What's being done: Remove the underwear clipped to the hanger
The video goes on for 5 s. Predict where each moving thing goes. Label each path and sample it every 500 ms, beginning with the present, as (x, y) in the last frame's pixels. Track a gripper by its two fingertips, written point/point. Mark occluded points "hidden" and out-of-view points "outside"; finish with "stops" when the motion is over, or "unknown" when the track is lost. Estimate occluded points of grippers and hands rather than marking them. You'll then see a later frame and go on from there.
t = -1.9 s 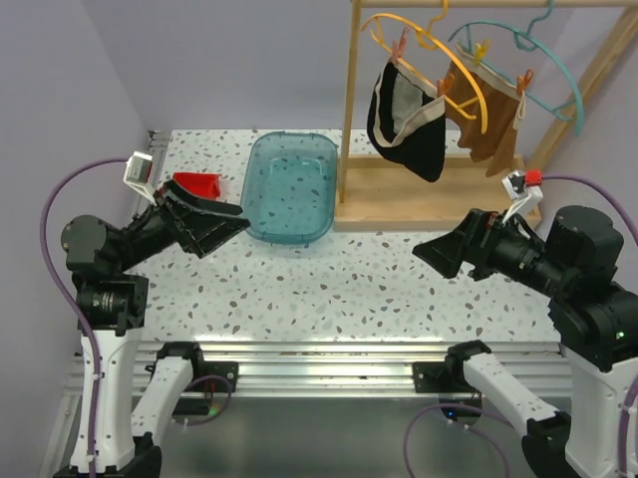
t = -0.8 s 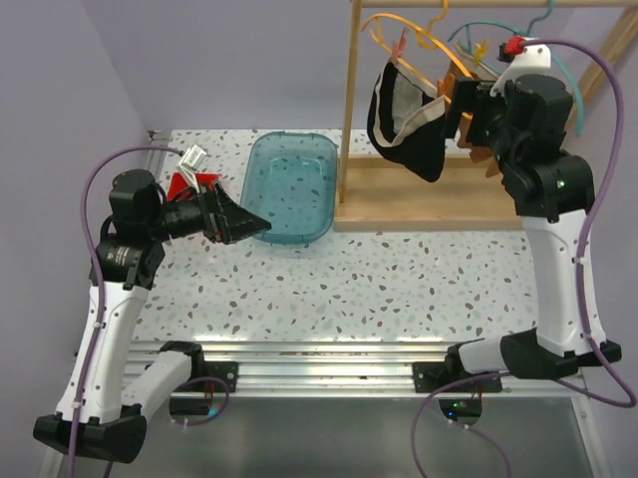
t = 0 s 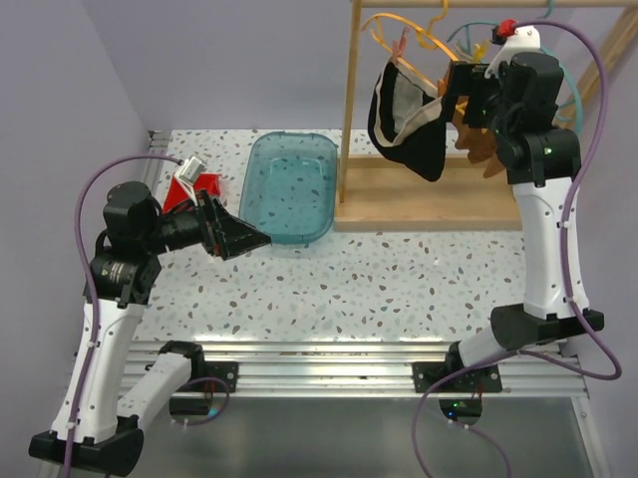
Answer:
yellow-orange hanger: (433, 58) (430, 58) (433, 60) (440, 58) (442, 58) (445, 56) (448, 65) (446, 139) (438, 179) (430, 213) (428, 219)
black underwear with beige waistband: (410, 122) (407, 121) (407, 122) (408, 122) (416, 116) (415, 126) (417, 137) (420, 213) (418, 245) (413, 273) (401, 279)
pink clothespin: (398, 48) (397, 47) (408, 46) (423, 44) (426, 40) (423, 46) (424, 57) (421, 136) (412, 178) (402, 213) (393, 216)
orange clothespin: (445, 86) hidden (433, 87) (438, 86) (439, 83) (444, 83) (448, 95) (451, 179) (443, 215) (435, 245) (431, 249)
robot's left gripper: (256, 228)/(269, 236) (258, 232)/(271, 240) (257, 234)/(271, 241) (259, 231)/(274, 236) (259, 227)/(274, 231) (260, 217)/(276, 220) (261, 212)/(277, 214) (276, 200)/(291, 203) (320, 228)/(336, 232) (383, 241)/(406, 247) (409, 239)/(434, 244)
robot's right gripper: (446, 98)/(492, 100) (434, 98)/(474, 99) (431, 104)/(454, 105) (440, 118)/(452, 118) (444, 113)/(448, 114) (453, 101)/(458, 101) (461, 105)/(465, 105) (467, 198)/(472, 198) (466, 243)/(470, 243) (445, 257)/(449, 258) (441, 262)/(445, 263)

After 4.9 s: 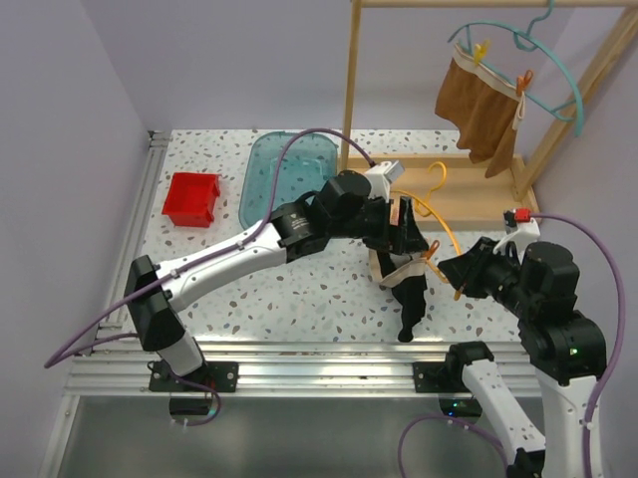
yellow-orange hanger: (428, 219) (428, 217) (424, 216) (419, 216) (425, 214) (438, 210) (442, 209) (441, 208) (439, 211) (439, 213) (447, 214)
black underwear with beige waistband: (401, 279) (401, 278) (393, 275) (386, 275) (400, 277) (426, 275) (433, 276) (432, 278) stops
pink clothespin: (393, 216) hidden hidden hidden (391, 211) (415, 205) (423, 205) (421, 206) (421, 211) (419, 216) (427, 222)
orange clothespin: (431, 250) (431, 247) (422, 243) (413, 240) hidden (435, 250) (443, 253) (442, 254) (439, 257) (437, 257) (421, 257)
robot's left gripper: (403, 240)/(428, 246) (424, 235)/(437, 238) (422, 243)/(428, 244) (396, 232)/(417, 236) (397, 228)/(430, 230) (422, 248)/(446, 237) (427, 255)/(447, 237) (436, 262)/(456, 243) (444, 257)/(448, 252) (442, 257)/(443, 255) (431, 260)/(433, 259)
robot's right gripper: (442, 262)/(446, 263) (441, 260)/(445, 260) (444, 253)/(447, 254) (441, 250)/(442, 253) (448, 252)/(452, 253) (463, 256)/(468, 256) (469, 257)/(474, 256) (468, 255)/(472, 253) (469, 252)/(474, 251) (469, 249)/(473, 248) (475, 243)/(480, 243)

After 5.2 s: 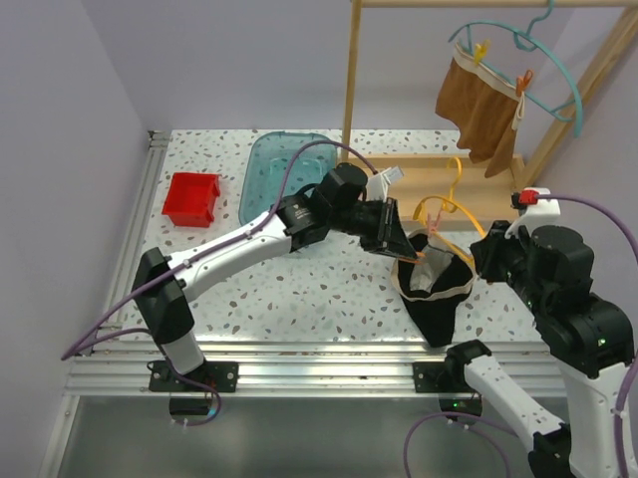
yellow-orange hanger: (454, 214) (449, 213) (448, 215) (448, 217) (449, 218) (448, 221) (444, 226) (438, 231) (438, 234) (439, 249) (437, 254)
black underwear with beige waistband: (434, 284) (430, 281) (425, 277) (422, 276) (422, 277) (421, 278) (414, 279) (404, 281) (397, 279) (392, 279) (382, 281)
pink clothespin: (433, 224) (425, 223) (423, 223) (421, 225) (421, 226) (420, 228) (411, 233) (397, 240) (395, 238) (389, 234) (388, 237)
orange clothespin: (412, 257) (333, 217) hidden hidden (196, 210) (196, 210) hidden (196, 210) stops
robot's left gripper: (413, 256)/(415, 256) (291, 193)/(294, 192) (266, 175)/(269, 174) (187, 165)/(190, 164) (174, 175)/(193, 164) (190, 172)/(219, 155) (336, 219)/(361, 218) (388, 217)/(416, 228) (401, 225)/(408, 229) (398, 223)/(402, 225) (370, 201)/(399, 207)
robot's right gripper: (475, 244)/(480, 244) (471, 244)/(476, 244) (475, 246)/(480, 246) (474, 251)/(479, 250) (475, 253)/(480, 253) (473, 251)/(478, 251) (469, 262)/(473, 262) (461, 264)/(465, 265) (463, 265)/(466, 266) (469, 287)/(470, 290) (464, 286)/(464, 290)

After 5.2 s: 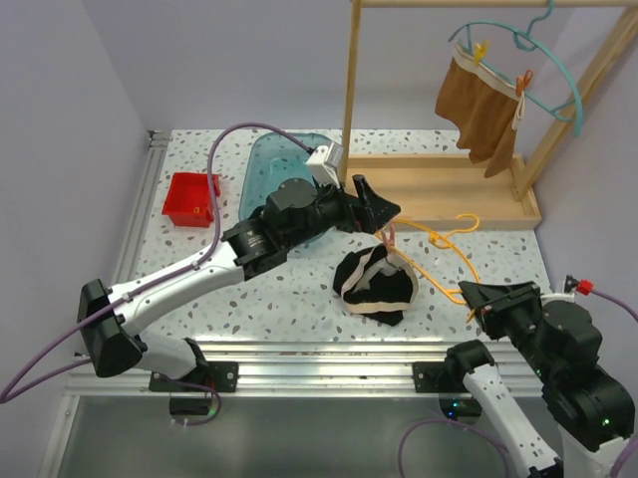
yellow-orange hanger: (436, 253) (442, 221) (442, 219) (441, 217) (443, 212) (460, 210) (462, 220) (458, 227) (458, 235) (460, 238) (456, 189)
black underwear with beige waistband: (377, 283) (394, 278) (399, 275) (399, 274) (398, 272) (393, 274) stops
pink clothespin: (389, 239) (399, 232) (403, 233) (404, 231) (411, 226) (387, 218) (243, 184) hidden (189, 184) (191, 206) (191, 206)
robot's left gripper: (368, 202)/(397, 206) (356, 211)/(382, 204) (388, 235)/(407, 216) (408, 240)/(422, 222) (417, 241)/(420, 236) (417, 238)/(420, 234) (257, 195)/(262, 192) (187, 175)/(192, 171) (174, 182)/(200, 162) (179, 177)/(205, 158) (218, 200)/(235, 182)
robot's right gripper: (463, 281)/(463, 285) (469, 253)/(473, 254) (475, 254)/(480, 253) (474, 254)/(478, 252) (479, 251)/(484, 249) (490, 247)/(496, 246) (487, 253)/(491, 253) (481, 257)/(485, 258) (484, 265)/(488, 265) (492, 280)/(496, 281) (494, 223)/(499, 223)

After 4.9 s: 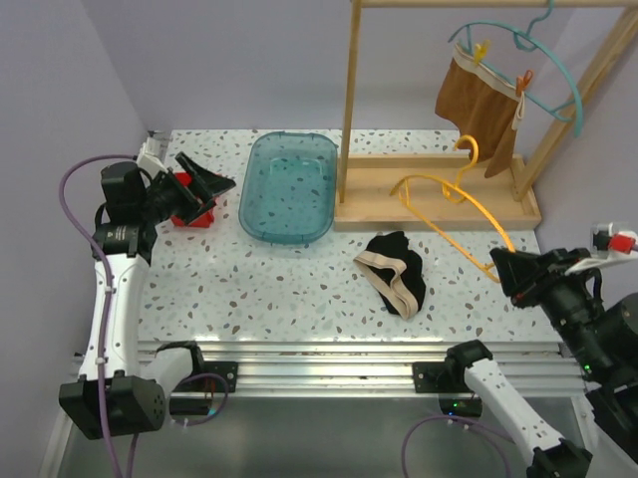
yellow-orange hanger: (460, 204) (432, 82) (431, 54) (429, 58) (425, 67) (412, 68) (421, 67) (430, 65) (429, 64) (431, 63) (438, 57)
black underwear with beige waistband: (393, 274) (393, 274) (393, 274) (393, 274) (393, 274) (393, 274) (393, 274) (393, 274) (397, 275) (355, 286) (290, 218)
robot's left gripper: (215, 201)/(232, 182) (226, 222)/(242, 207) (227, 228)/(243, 213) (229, 228)/(245, 213) (232, 229)/(249, 215) (244, 244)/(262, 234) (342, 237)/(367, 247) (383, 250)/(409, 272) (391, 269)/(409, 288) (357, 294)/(357, 294) (271, 216)/(272, 216)
robot's right gripper: (496, 245)/(500, 245) (455, 98)/(460, 99) (450, 85)/(455, 86) (449, 137)/(492, 141) (421, 265)/(456, 267) (388, 270)/(420, 274) (439, 239)/(474, 253) (467, 266)/(501, 282) (477, 264)/(508, 278) (463, 273)/(494, 286) (441, 287)/(473, 297)

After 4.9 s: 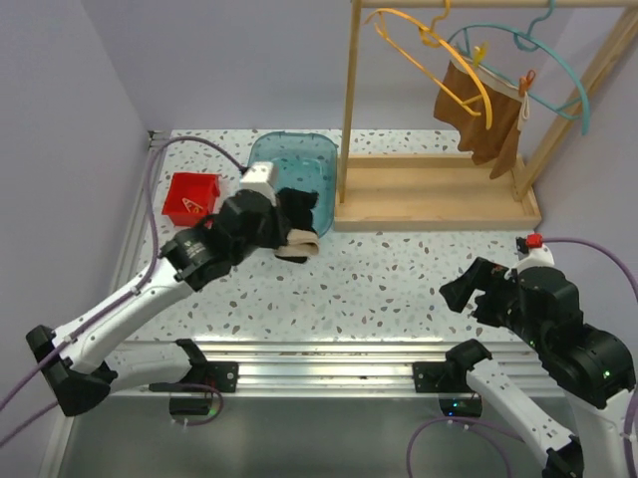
yellow-orange hanger: (439, 57) (432, 61) (430, 62) (437, 61) (428, 63) (428, 63) (430, 64) (434, 65) (426, 66) (434, 65) (434, 65)
black underwear with beige waistband: (294, 225) (259, 167) (295, 175) stops
teal hanger: (529, 64) (527, 63) (529, 64) (527, 63) (529, 64) (529, 64) (528, 62) (508, 56) (512, 66) stops
brown underwear with beige waistband: (483, 115) (482, 112) (483, 113) (482, 112) (482, 114) (482, 114) (482, 111) (464, 98) (482, 120) stops
yellow clothespin: (480, 55) (477, 52) (479, 55) (478, 52) (480, 54) (480, 54) (478, 54) (472, 41) (495, 53) (502, 50) (494, 51)
orange clothespin: (525, 83) (523, 82) (525, 83) (523, 82) (524, 83) (524, 83) (526, 82) (507, 80) (505, 85) stops
robot's left gripper: (291, 226)/(292, 226) (260, 164)/(261, 164) (266, 150)/(300, 147) (254, 172)/(285, 171) (253, 198)/(281, 202) (253, 205)/(281, 209) (243, 210)/(272, 215) (241, 208)/(271, 212) (241, 205)/(271, 210) (240, 208)/(269, 214) (240, 209)/(269, 216)
robot's right gripper: (443, 286)/(475, 297) (434, 285)/(466, 293) (442, 275)/(478, 285) (479, 214)/(522, 233) (535, 114)/(587, 131) (572, 108)/(617, 127) (572, 98)/(610, 125) (521, 94)/(555, 115) (495, 102)/(521, 116) (512, 101)/(524, 108) (497, 103)/(519, 110)

